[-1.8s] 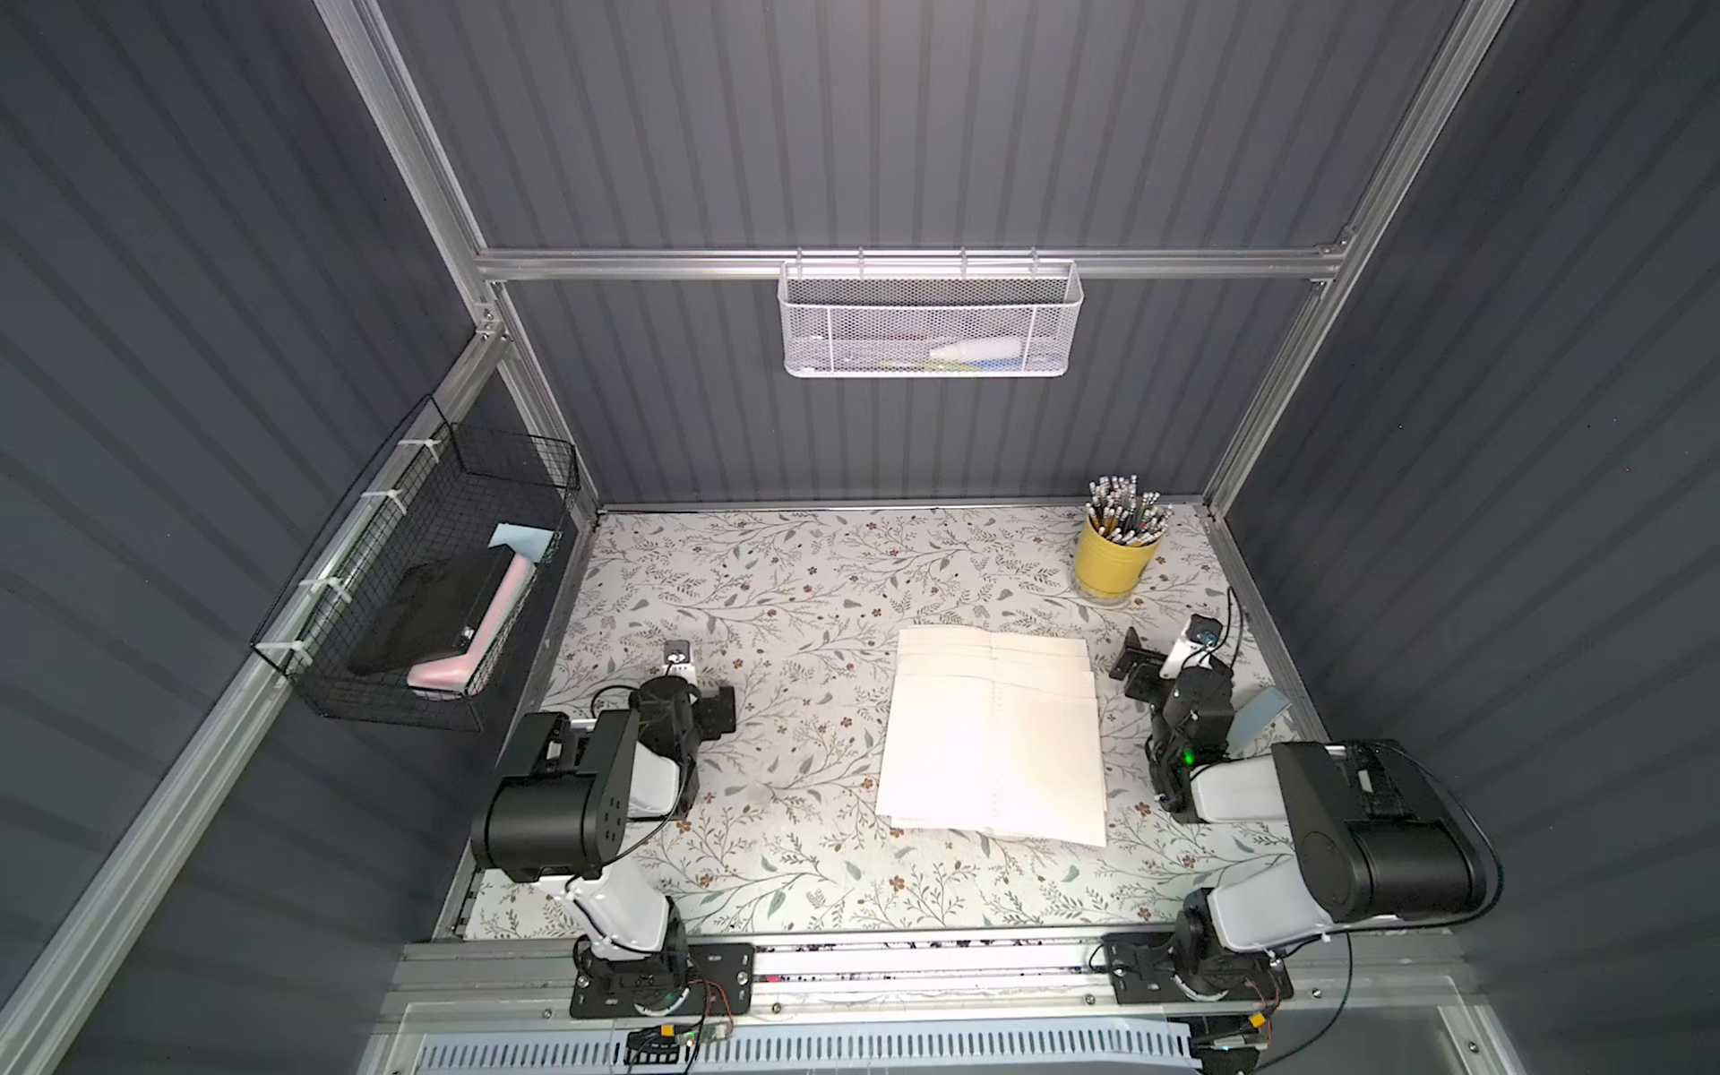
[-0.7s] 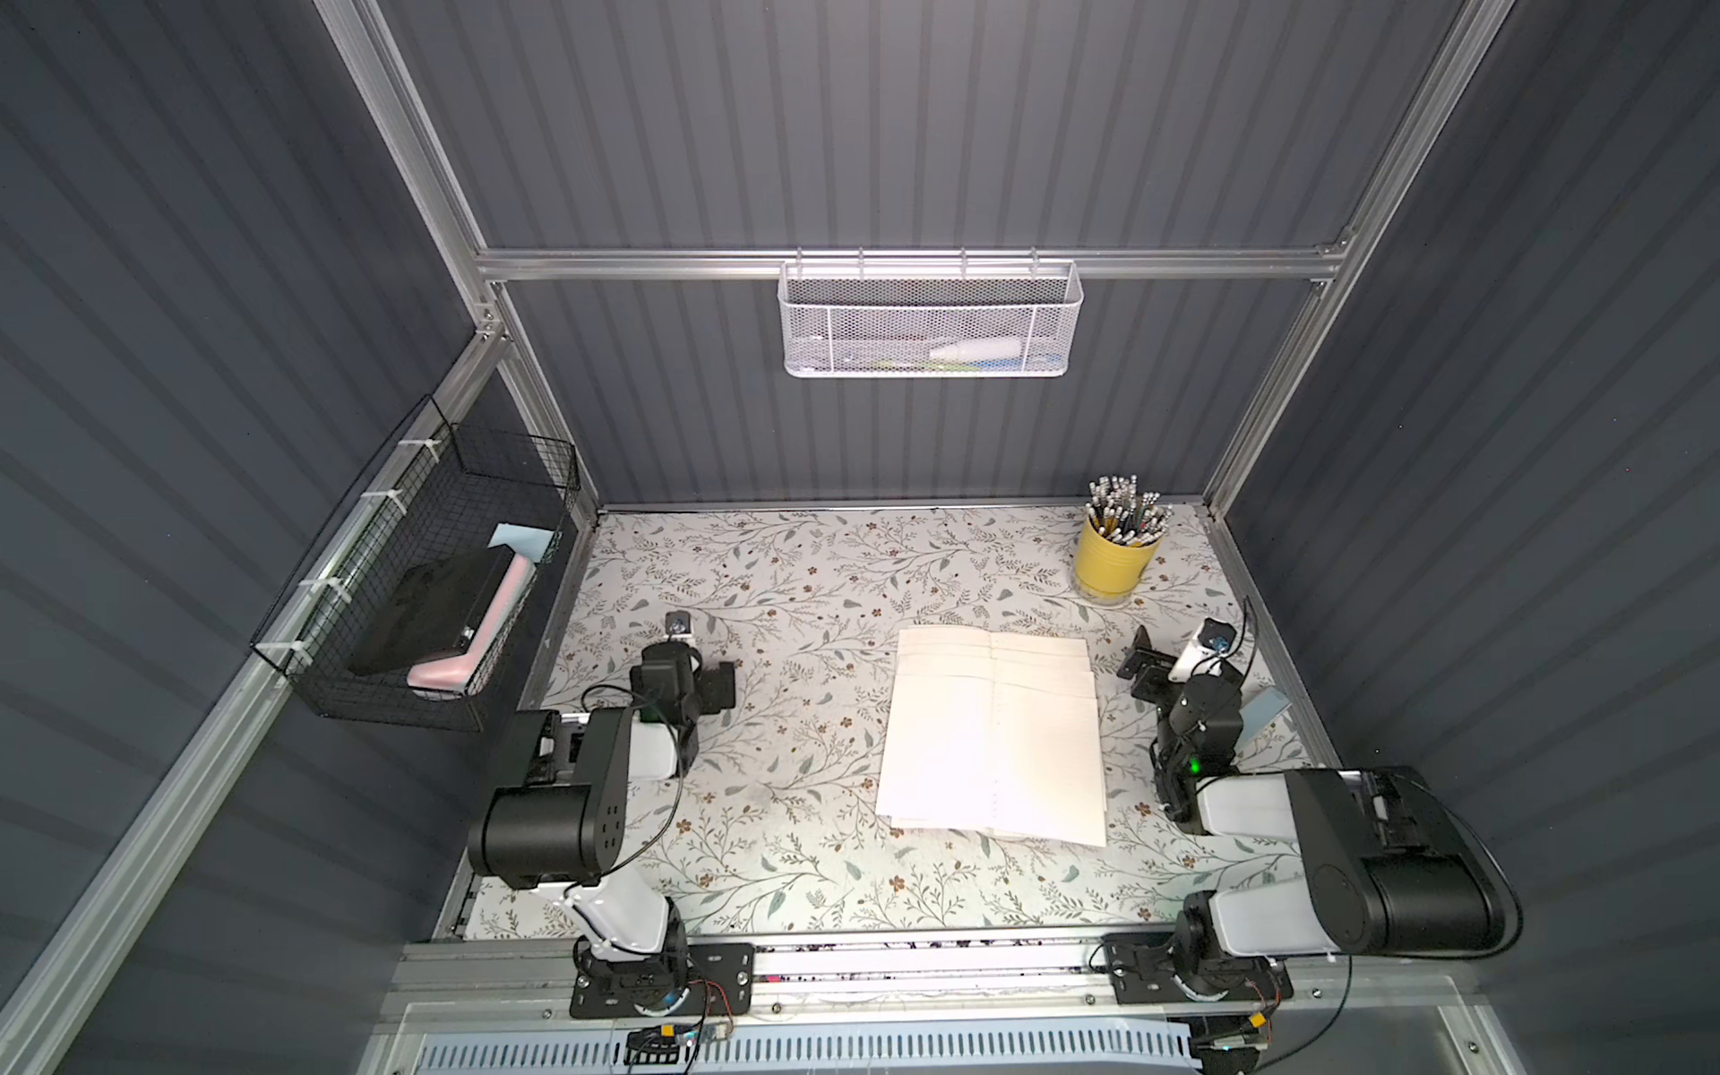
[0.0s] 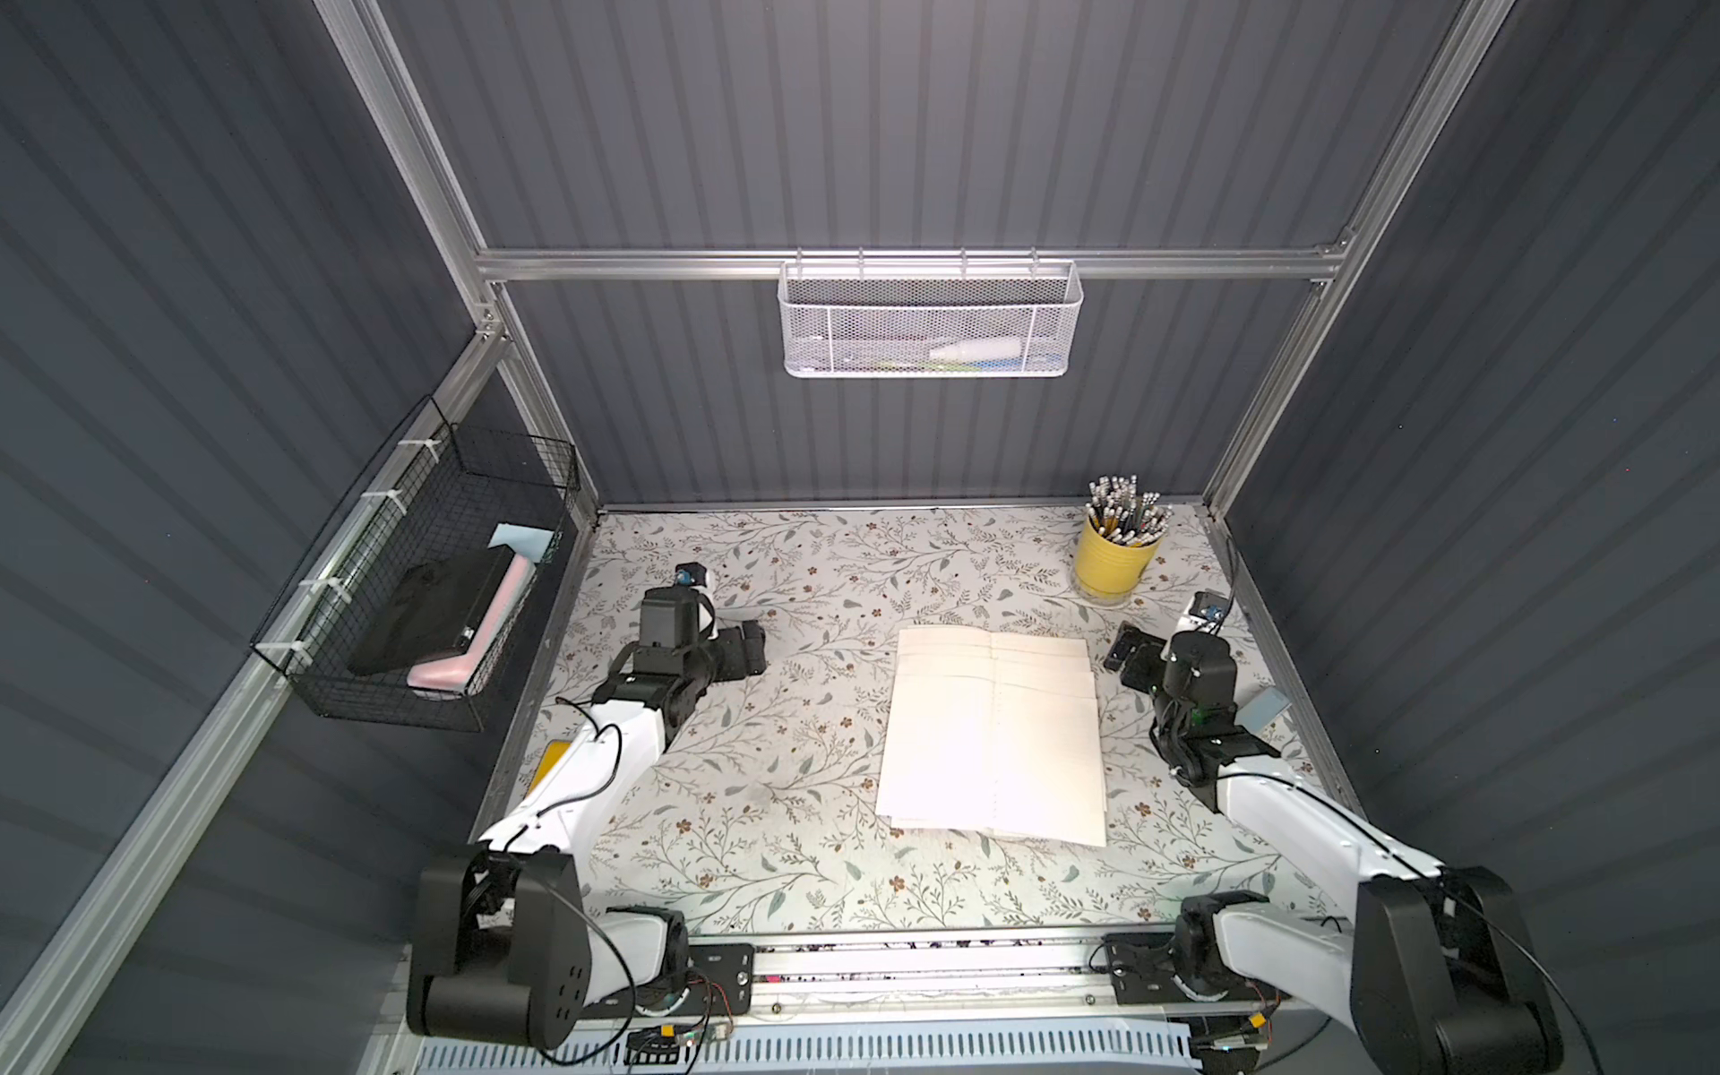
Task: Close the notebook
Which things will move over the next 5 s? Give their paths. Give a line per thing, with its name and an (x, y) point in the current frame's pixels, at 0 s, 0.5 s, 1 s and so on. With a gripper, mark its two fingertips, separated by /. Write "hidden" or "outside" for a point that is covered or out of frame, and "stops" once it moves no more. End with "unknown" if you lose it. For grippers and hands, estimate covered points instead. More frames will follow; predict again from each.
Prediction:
robot's left gripper: (703, 640)/(762, 634) (755, 713)/(797, 695) (799, 743)/(838, 725) (819, 779)/(853, 755) (854, 790)/(887, 765) (864, 800)/(888, 768) (880, 807)/(900, 774) stops
robot's right gripper: (1123, 624)/(1190, 647) (1049, 651)/(1108, 670) (1008, 693)/(1062, 713) (998, 718)/(1052, 740) (1000, 739)/(1055, 763) stops

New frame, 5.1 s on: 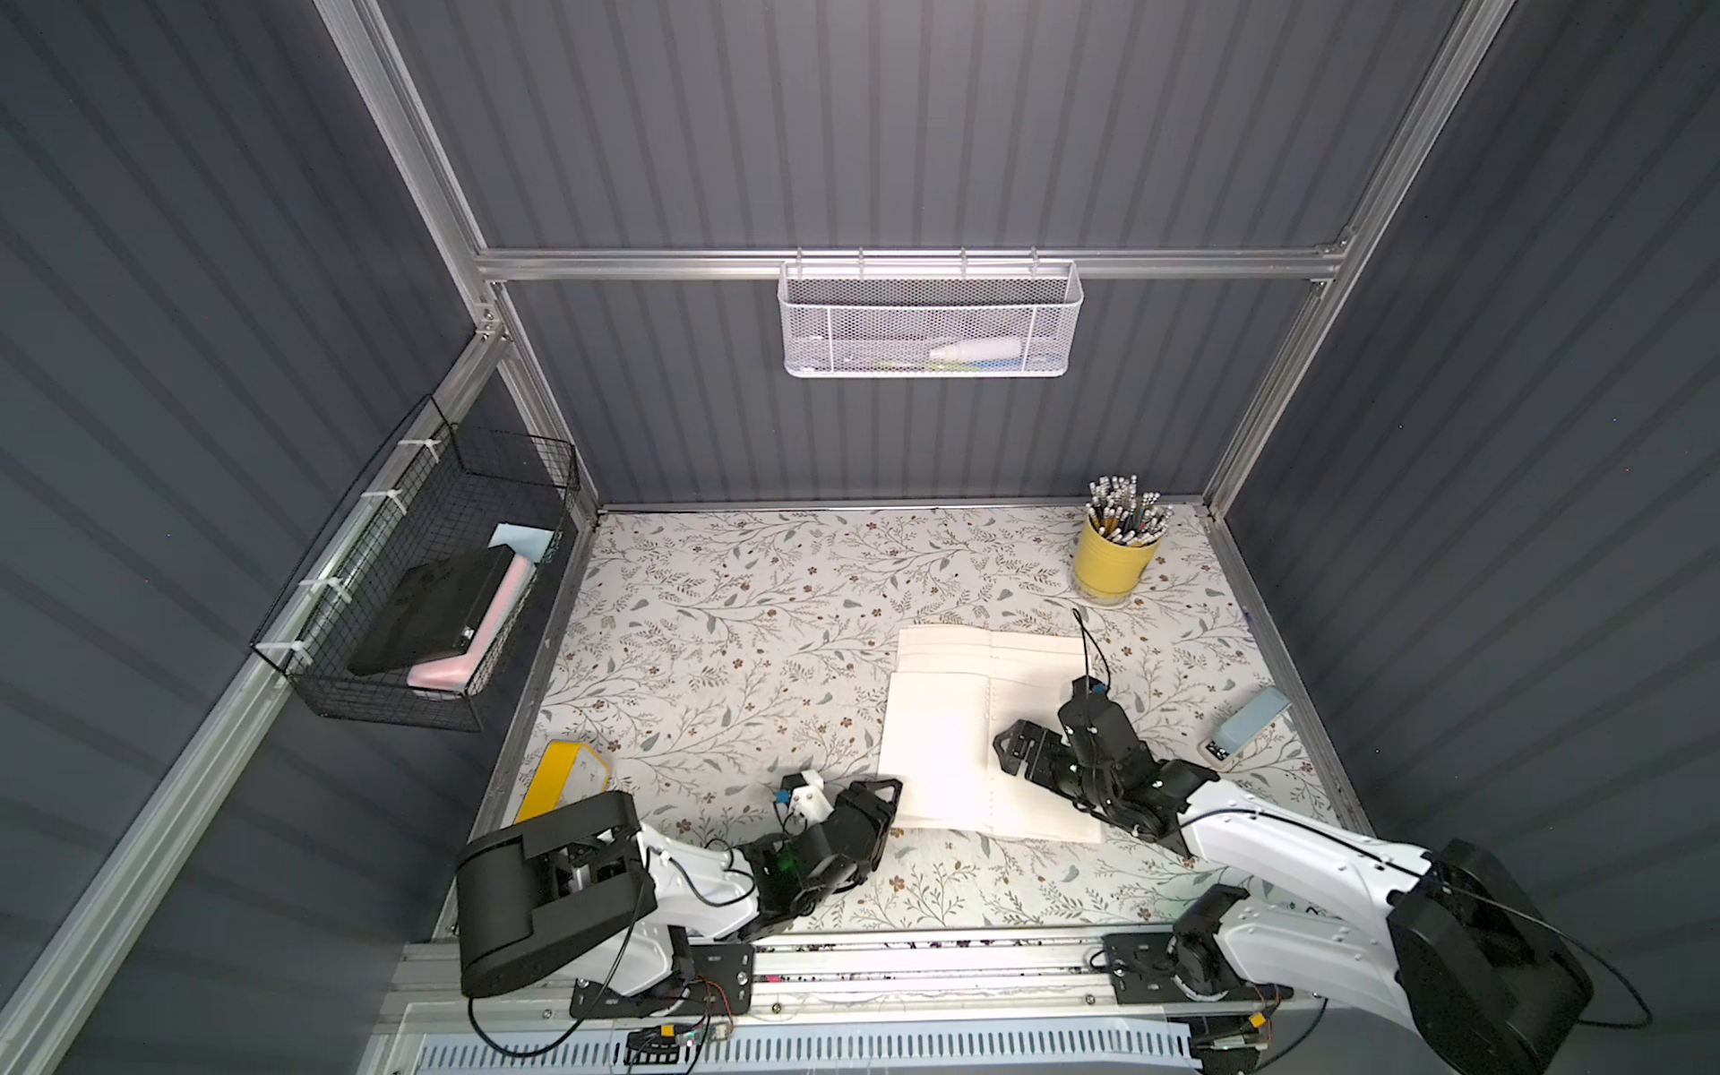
purple-covered notebook: (992, 752) (989, 752) (989, 750) (987, 750) (986, 750) (986, 750) (985, 750) (984, 750) (972, 747) (942, 744) (921, 743)
robot's left gripper: (888, 817)/(899, 785) (872, 815)/(879, 800) (878, 812)/(886, 795) (882, 808)/(886, 799) (876, 806)/(877, 806) (879, 807)/(887, 796) (893, 800)/(895, 795) (885, 799)/(886, 798) (879, 763)/(880, 763) (841, 756)/(842, 756) (818, 752)/(819, 752)
robot's right gripper: (996, 741)/(1051, 766) (997, 742)/(1051, 766) (999, 744)/(1052, 768) (998, 744)/(1051, 769) (998, 745)/(1051, 769) (998, 747)/(1051, 771) (998, 748)/(1050, 772) (998, 750)/(1048, 774) (985, 732)/(1037, 752) (939, 695)/(991, 707) (912, 695)/(961, 705)

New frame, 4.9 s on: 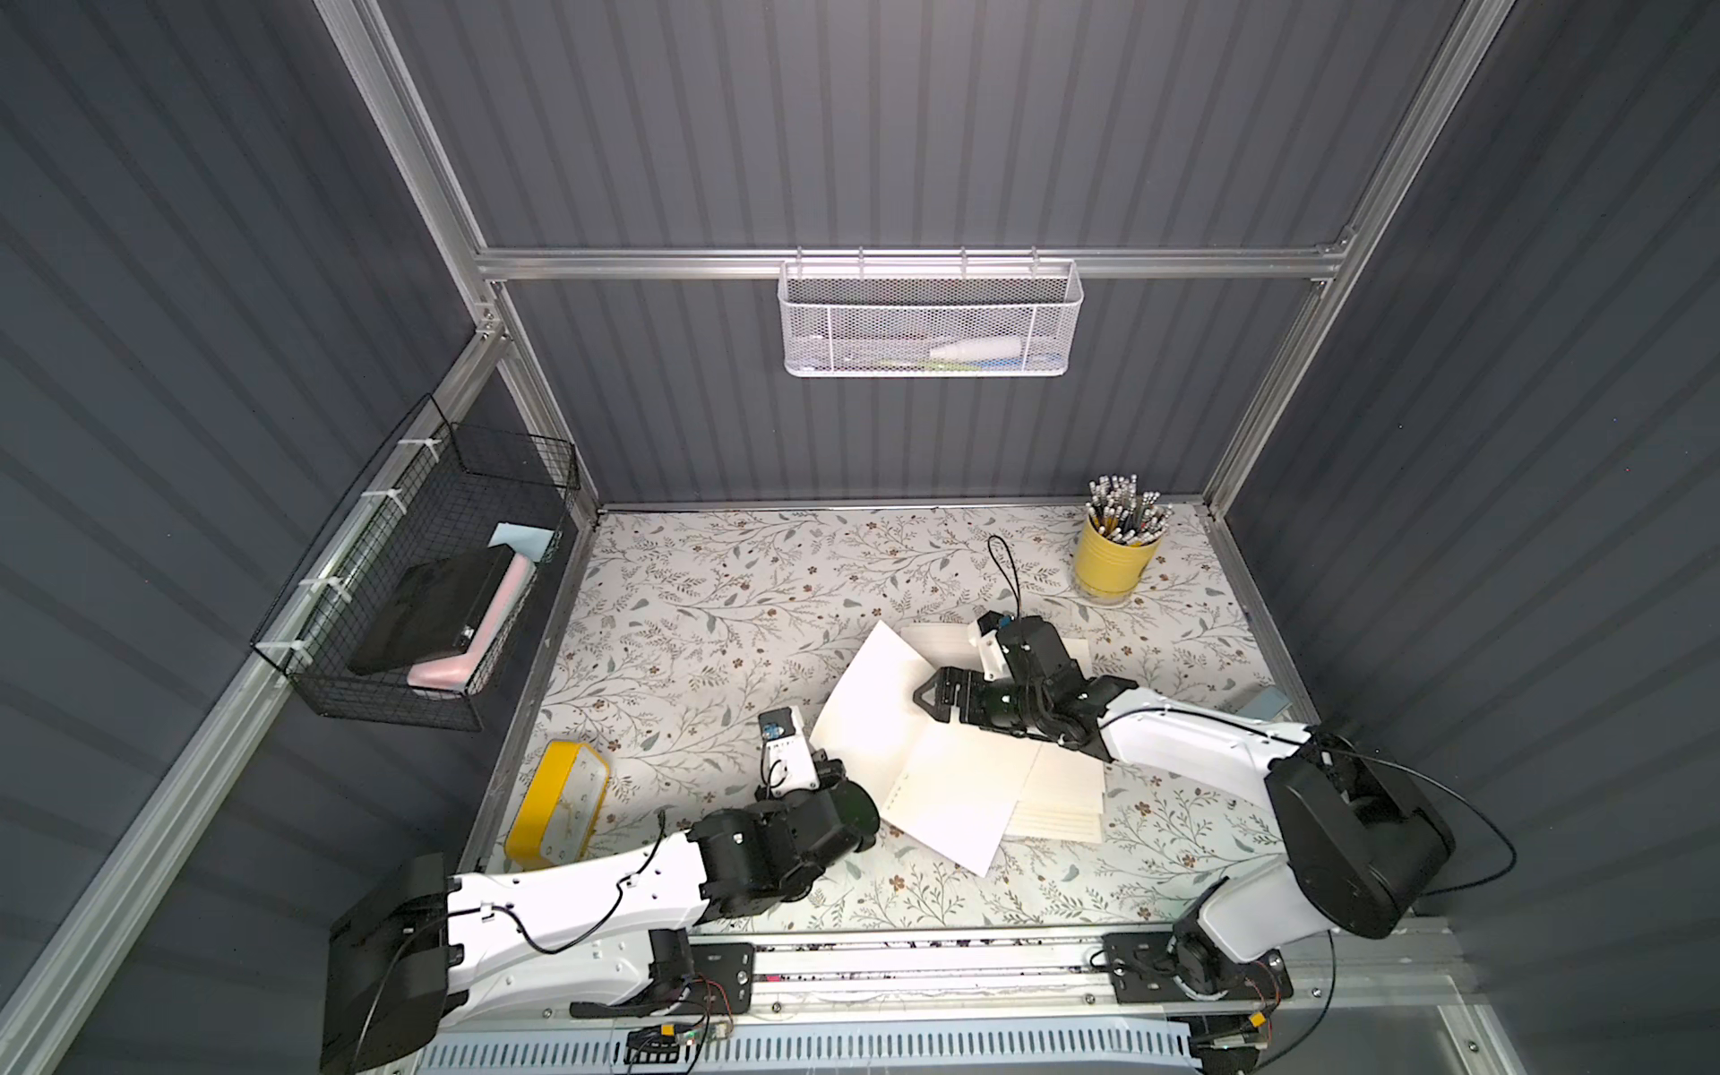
purple-covered notebook: (924, 744) (908, 739) (890, 731) (820, 699) stops
robot's left gripper: (822, 755)/(823, 755) (813, 740)/(814, 740) (795, 728)/(796, 728) (759, 718)/(761, 718) (759, 722)/(760, 722) (754, 734)/(755, 734) (770, 745)/(776, 745) (796, 749)/(817, 754) (822, 724)/(849, 736) (787, 672)/(815, 675) (775, 688)/(793, 680)
robot's right gripper: (914, 697)/(963, 708) (906, 683)/(953, 695) (889, 699)/(937, 709) (871, 700)/(919, 709) (831, 715)/(875, 722) (820, 729)/(864, 736) stops

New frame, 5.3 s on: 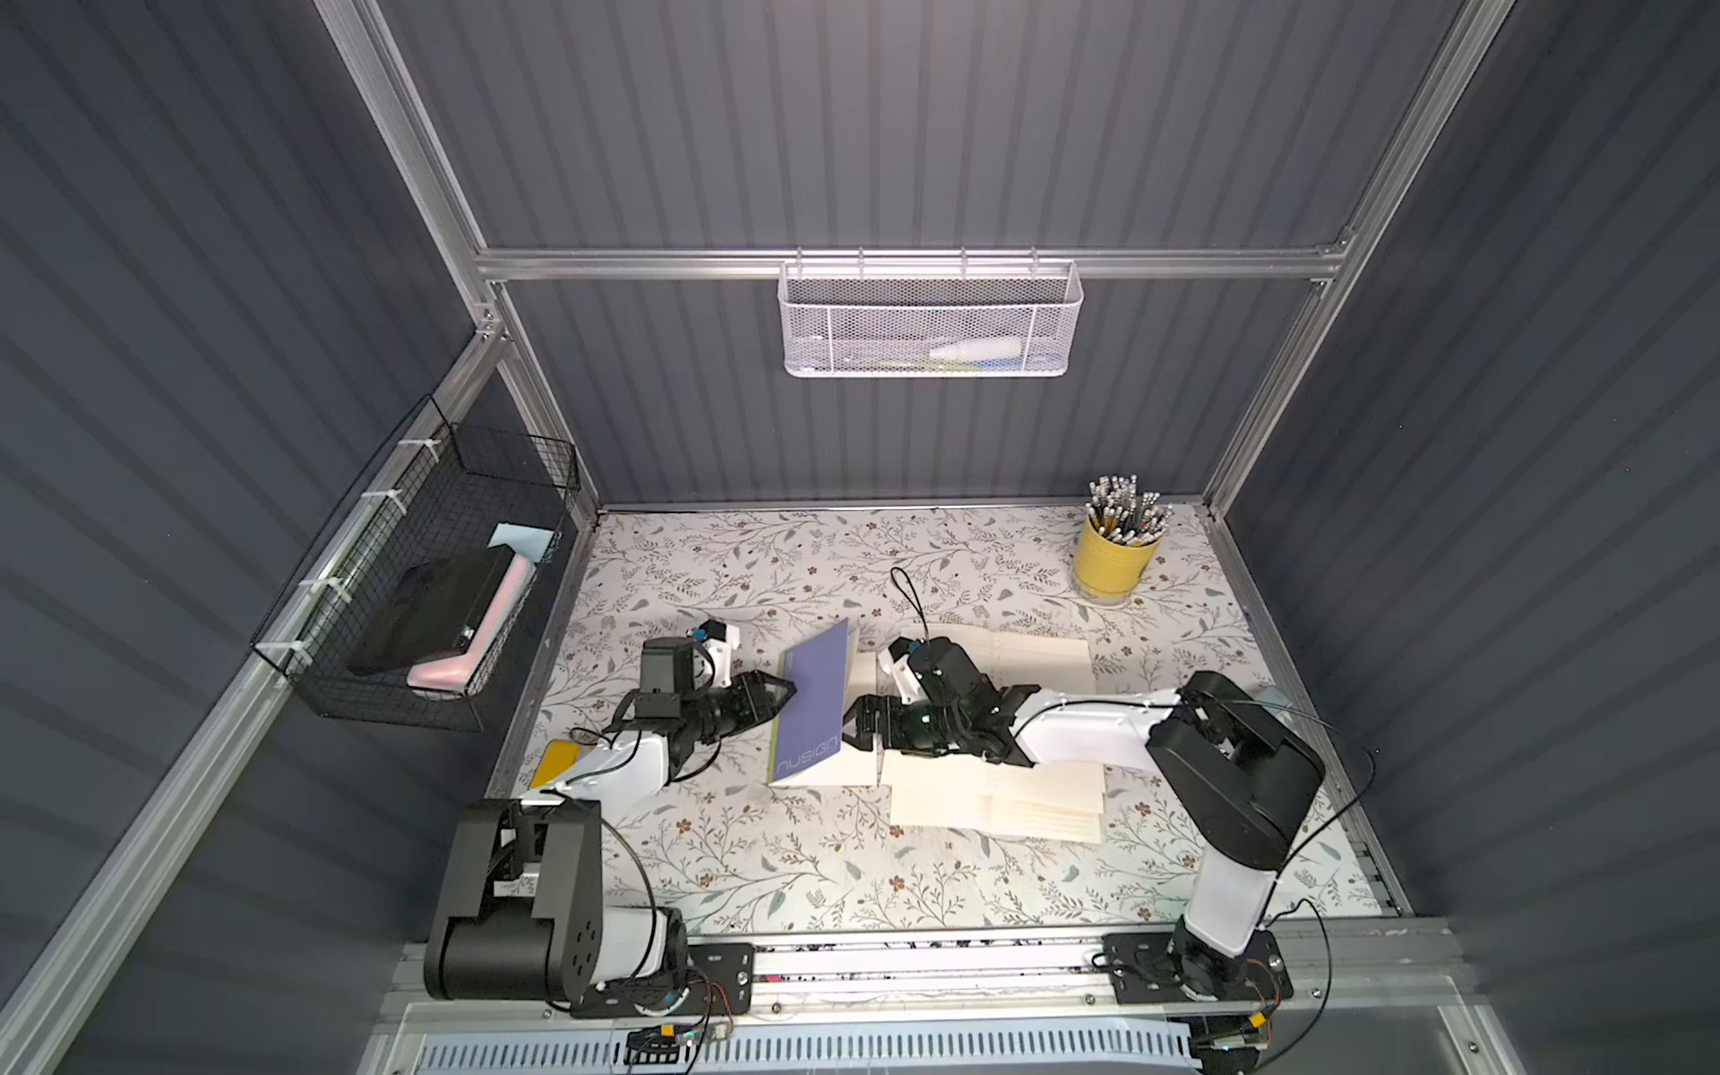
purple-covered notebook: (825, 707) (825, 715) (825, 718) (825, 718) (825, 718) (825, 718) (830, 723) (833, 717) (831, 716) (828, 697) (812, 620)
robot's left gripper: (776, 696)/(794, 688) (768, 718)/(787, 709) (759, 726)/(780, 716) (759, 724)/(781, 714) (761, 724)/(784, 713) (777, 718)/(797, 707) (782, 725)/(795, 716) (786, 706)/(799, 698) (793, 722)/(800, 717) (793, 710)/(794, 710) (786, 610)/(787, 610)
robot's right gripper: (833, 732)/(881, 738) (834, 698)/(886, 700) (806, 699)/(854, 700) (813, 718)/(861, 720) (814, 724)/(862, 727) (814, 723)/(862, 728) (814, 720)/(859, 727) (808, 718)/(851, 725) (805, 718)/(847, 725) (806, 723)/(850, 728) (827, 668)/(874, 671)

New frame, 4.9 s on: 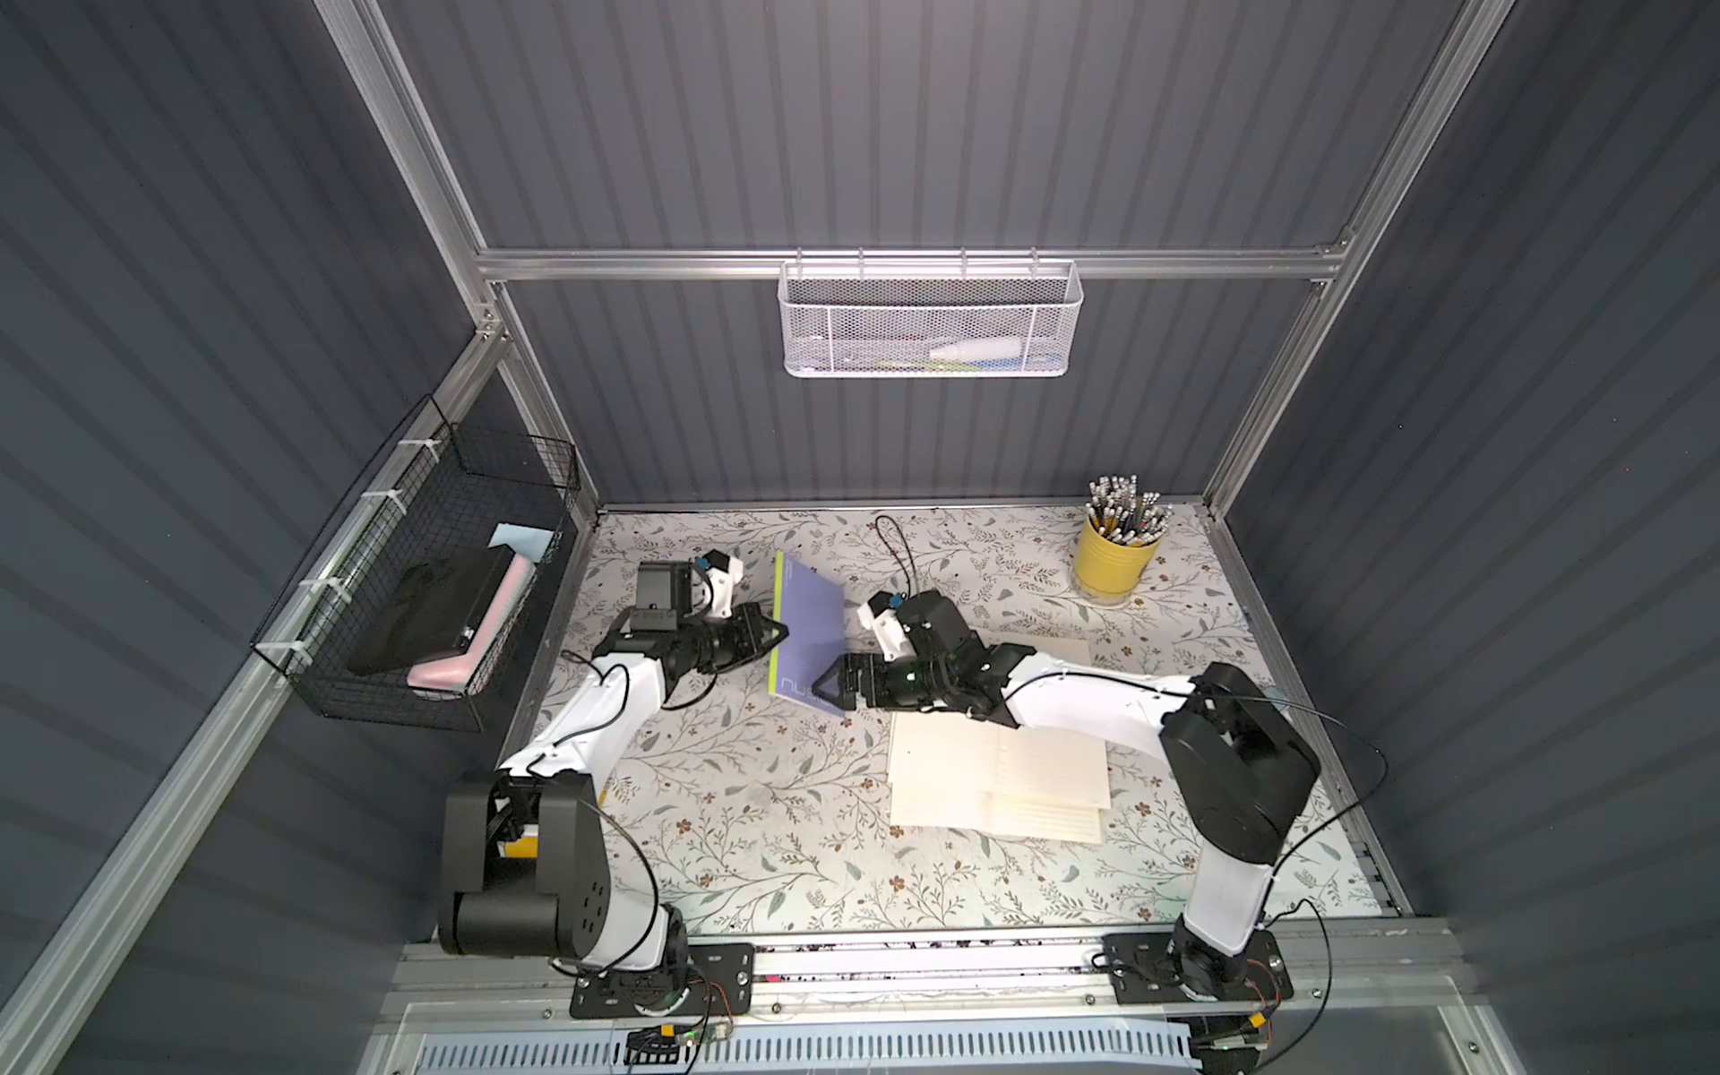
purple-covered notebook: (809, 634) (819, 574) (815, 561) (805, 569) (800, 582) (810, 597) stops
robot's left gripper: (786, 633)/(786, 632) (790, 569)/(791, 568) (790, 563)/(791, 562) (769, 568)/(770, 568) (768, 588)/(769, 588) (778, 608)/(779, 607) (772, 611)/(781, 605) (754, 611)/(774, 601) (772, 603)/(794, 593) (835, 670)/(861, 660) (887, 747)/(914, 735)
robot's right gripper: (813, 690)/(860, 692) (887, 640)/(933, 650) (910, 630)/(956, 643) (911, 640)/(955, 653) (907, 648)/(950, 661) (909, 654)/(951, 668) (908, 654)/(951, 669) (913, 659)/(956, 672) (922, 668)/(964, 679) (958, 695)/(1003, 704) (995, 718)/(1045, 735)

